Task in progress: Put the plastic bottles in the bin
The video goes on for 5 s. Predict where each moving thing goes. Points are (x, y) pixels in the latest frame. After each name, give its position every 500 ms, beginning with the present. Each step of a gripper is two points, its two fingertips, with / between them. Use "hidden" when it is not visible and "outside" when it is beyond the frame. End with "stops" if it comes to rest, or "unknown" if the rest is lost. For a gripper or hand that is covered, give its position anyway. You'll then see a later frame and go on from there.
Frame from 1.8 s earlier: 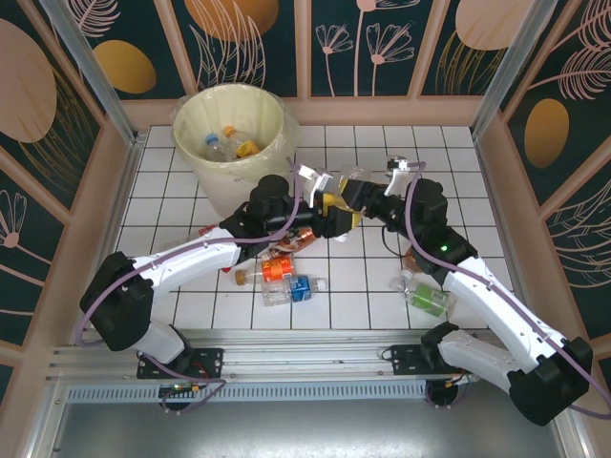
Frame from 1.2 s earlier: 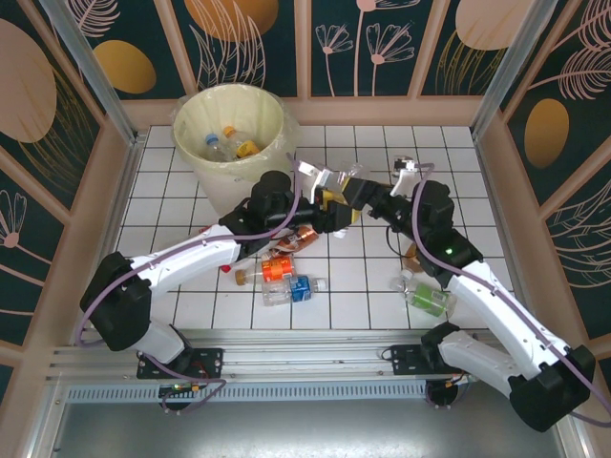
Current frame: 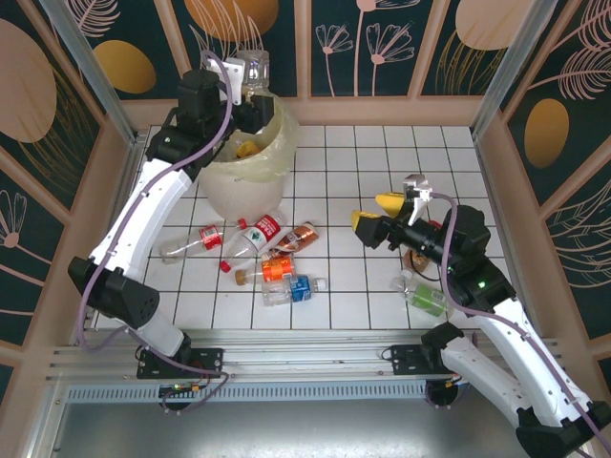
clear unlabeled bottle: (251, 87) (247, 108) hidden hidden hidden (234, 151) stops
blue-label bottle: (292, 289) (292, 289) (292, 289) (292, 289) (292, 289) (292, 289) (292, 289) (292, 289) (293, 290) (296, 295) (321, 263)
robot's left gripper: (247, 95)/(269, 99) (237, 126)/(257, 134) (234, 133)/(260, 142) (220, 108)/(254, 120) (244, 163)/(269, 179) (283, 220)/(303, 240) (292, 269)/(309, 291) (290, 275)/(306, 297) (281, 283)/(301, 308) (284, 291)/(299, 308) (319, 271)/(335, 284)
robot's right gripper: (354, 213)/(376, 198) (352, 214)/(375, 200) (352, 213)/(375, 200) (350, 214)/(373, 201) (343, 225)/(362, 208) (349, 245)/(367, 227) (351, 249)/(370, 230) (354, 253)/(372, 234) (354, 255)/(372, 237) (353, 256)/(372, 240) (369, 230)/(395, 226)

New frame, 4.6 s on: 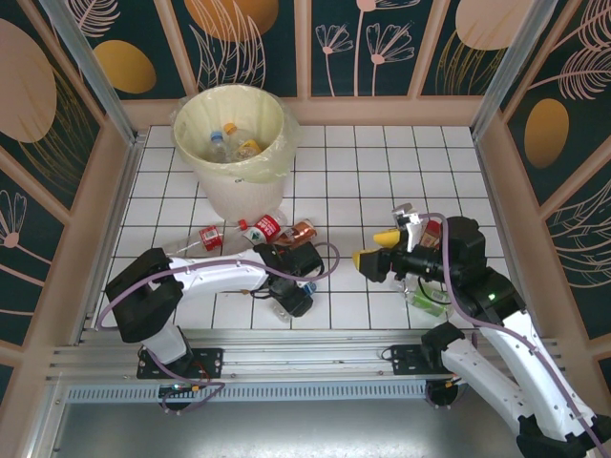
blue-label bottle: (297, 296) (327, 251) (356, 190) (333, 112) (254, 84) (239, 109) (247, 120) (255, 131) (262, 139) stops
robot's left gripper: (286, 291)/(301, 307) (328, 261)/(344, 274) (347, 193)/(365, 204) (323, 116)/(345, 126) (241, 89)/(267, 93) (224, 115)/(249, 119) (233, 126)/(260, 131) (229, 119)/(259, 128) (268, 193)/(291, 208) (283, 229)/(303, 246) (288, 234)/(305, 251)
robot's right gripper: (354, 254)/(373, 239) (371, 228)/(398, 224) (365, 242)/(388, 225) (371, 241)/(395, 222) (375, 232)/(401, 217) (375, 224)/(403, 215) (373, 226)/(402, 218) (367, 233)/(393, 223) (358, 240)/(382, 227) (358, 241)/(381, 228) (363, 242)/(387, 229)

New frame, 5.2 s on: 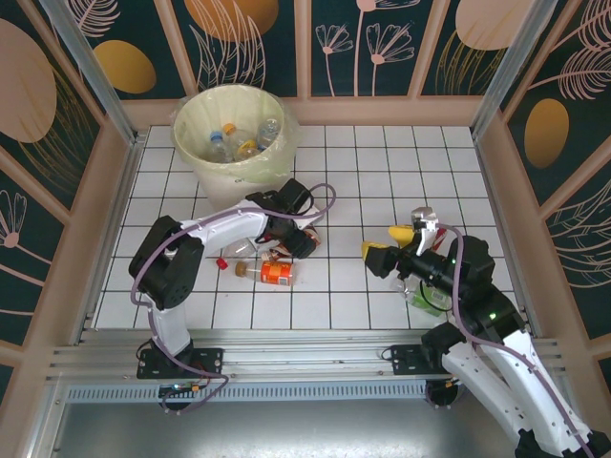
orange-label bottle: (267, 272) (264, 284) (258, 304) (251, 319) (241, 337) stops
robot's left gripper: (291, 233)/(307, 249) (294, 235)/(307, 249) (296, 233)/(310, 248) (303, 219)/(324, 238) (316, 191)/(340, 206) (317, 181)/(342, 195) (313, 161)/(339, 174) (314, 151)/(339, 165) stops
robot's right gripper: (363, 243)/(387, 230) (363, 244)/(387, 231) (358, 248)/(381, 235) (351, 255)/(371, 242) (331, 267)/(351, 251) (323, 267)/(344, 252) (305, 284)/(324, 266) (268, 308)/(277, 286) (253, 336)/(257, 312) (252, 342)/(255, 319) (252, 342)/(255, 325)

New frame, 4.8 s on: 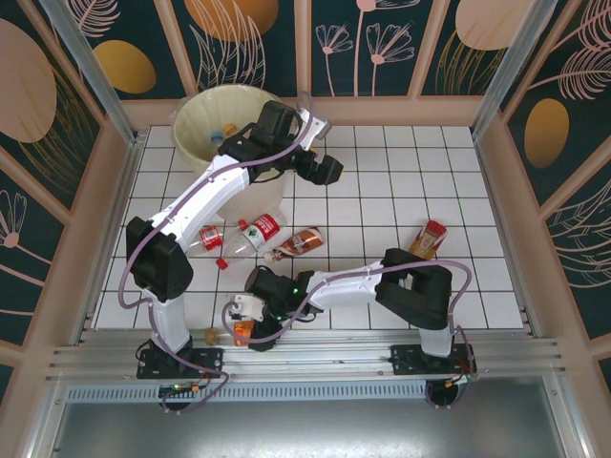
orange-label bottle: (240, 334) (243, 323) (252, 298) (272, 266) (296, 221) (296, 180) (281, 143) (268, 121) (254, 115) (239, 135) (233, 142)
robot's left gripper: (316, 155)/(340, 169) (316, 157)/(340, 172) (317, 157)/(340, 171) (314, 128)/(339, 144) (285, 105)/(316, 120) (254, 120)/(289, 121) (234, 122)/(271, 117) (222, 123)/(260, 116) (204, 124)/(241, 114) (210, 127)/(245, 119) (215, 135)/(250, 132)
robot's right gripper: (253, 343)/(255, 324) (255, 334)/(258, 316) (261, 315)/(266, 299) (280, 281)/(288, 266) (305, 241)/(317, 228) (299, 196)/(313, 184) (280, 156)/(296, 145) (266, 135)/(282, 124) (260, 128)/(278, 116) (255, 130)/(275, 115) (276, 140)/(299, 124)

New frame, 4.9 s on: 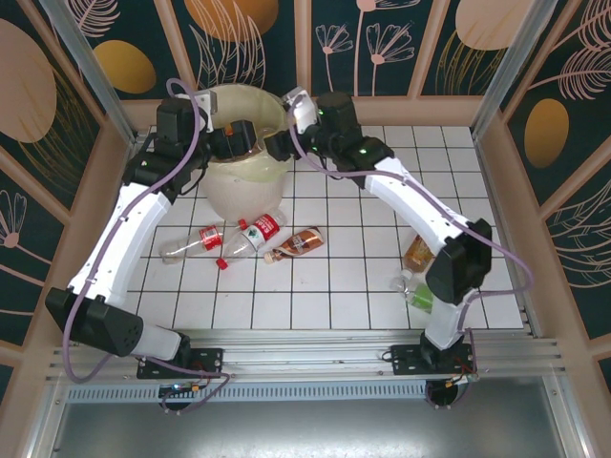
brown coffee bottle: (297, 245) (297, 245) (297, 245) (297, 245) (297, 245) (297, 246) (296, 248) (300, 248) (311, 246) (316, 230) (301, 162)
robot's left gripper: (213, 134)/(248, 129) (243, 149)/(275, 155) (264, 160)/(296, 177) (271, 165)/(300, 184) (290, 200)/(313, 222) (298, 221)/(318, 241) (300, 233)/(314, 250) (298, 238)/(313, 255) (300, 243)/(311, 255) (329, 224)/(341, 233) (360, 132)/(374, 139)
robot's right gripper: (267, 138)/(289, 123) (312, 173)/(335, 155) (339, 229)/(364, 211) (343, 234)/(368, 218) (347, 237)/(373, 223) (364, 225)/(394, 224) (370, 226)/(400, 229) (370, 227)/(401, 230) (371, 228)/(402, 230) (381, 227)/(411, 231) (392, 223)/(422, 230)

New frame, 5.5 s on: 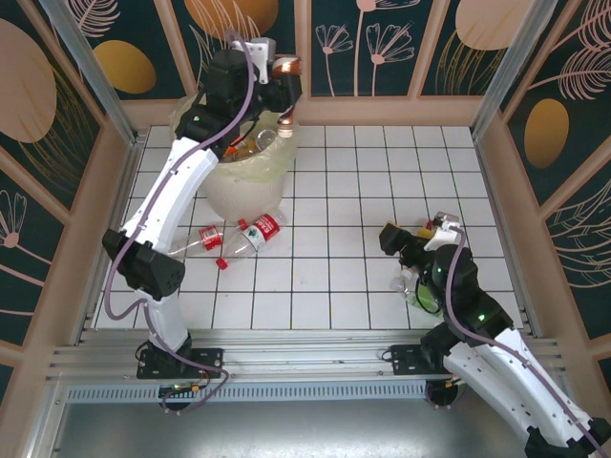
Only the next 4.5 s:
brown coffee bottle: (286, 93) (233, 83) (227, 87) (234, 95) (244, 116) stops
robot's left gripper: (279, 79)/(297, 80) (217, 73)/(237, 69) (211, 78)/(230, 73) (222, 89)/(242, 86) (219, 82)/(250, 80) (207, 93)/(244, 97) (258, 148)/(290, 165) (308, 198)/(324, 222) (317, 204)/(329, 227) (320, 203)/(333, 223)
robot's right gripper: (388, 223)/(417, 230) (384, 224)/(413, 230) (383, 226)/(412, 232) (383, 226)/(412, 233) (383, 228)/(411, 234) (379, 230)/(407, 235) (395, 232)/(426, 247) (412, 239)/(441, 260) (406, 244)/(431, 261) (404, 248)/(424, 260)

